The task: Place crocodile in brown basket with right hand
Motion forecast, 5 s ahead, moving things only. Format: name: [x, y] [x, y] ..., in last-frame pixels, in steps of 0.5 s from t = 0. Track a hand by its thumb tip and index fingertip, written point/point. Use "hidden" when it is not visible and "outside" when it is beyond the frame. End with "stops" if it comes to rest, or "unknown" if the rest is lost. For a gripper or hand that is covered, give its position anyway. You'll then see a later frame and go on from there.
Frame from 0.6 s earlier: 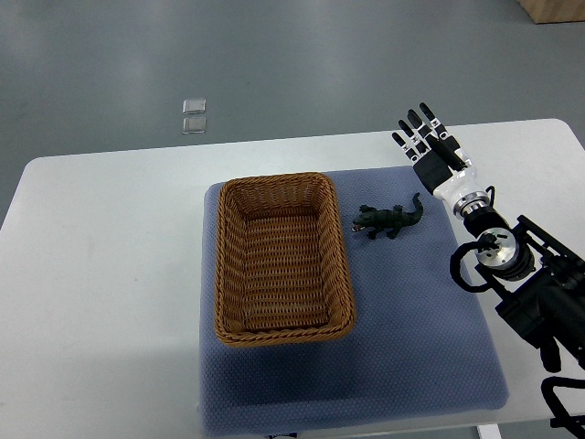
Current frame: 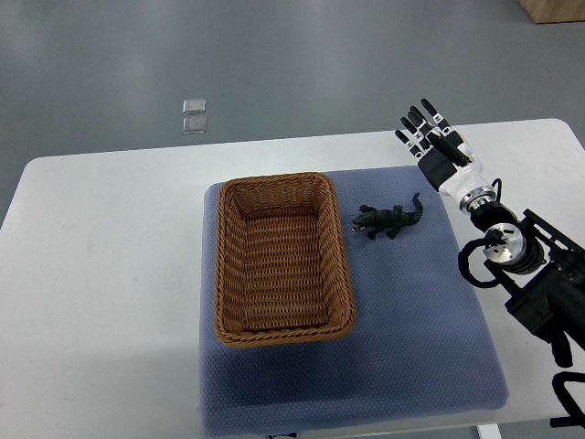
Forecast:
dark green toy crocodile: [388, 219] [388, 219] [388, 219] [388, 219] [388, 219] [388, 219] [387, 213] [382, 199] [337, 185] [292, 172] [264, 206]
white and black robot hand: [433, 136]/[424, 101] [423, 164]/[404, 125] [412, 192]/[384, 150] [401, 219]/[364, 175] [405, 234]/[369, 188] [406, 241]/[375, 198] [406, 233]/[379, 199] [403, 213]/[381, 188] [363, 200]/[336, 173] [322, 187]/[290, 159] [294, 220]/[264, 192]

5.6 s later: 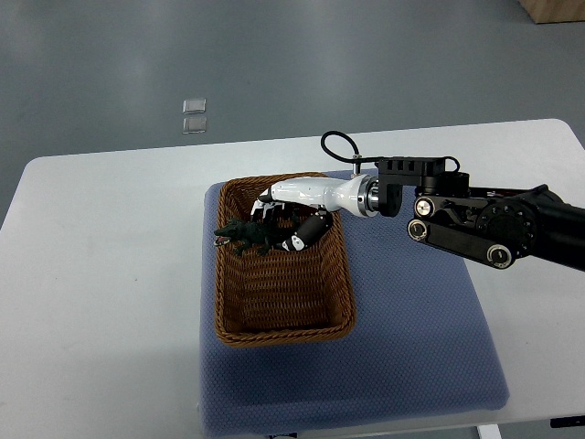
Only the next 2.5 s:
dark green toy crocodile: [256, 235] [280, 254] stops
white and black robot hand: [283, 247]/[253, 220] [299, 250]/[254, 218] [303, 202]/[266, 159] [373, 114]/[373, 59] [441, 92]/[440, 55] [444, 99]/[436, 66]

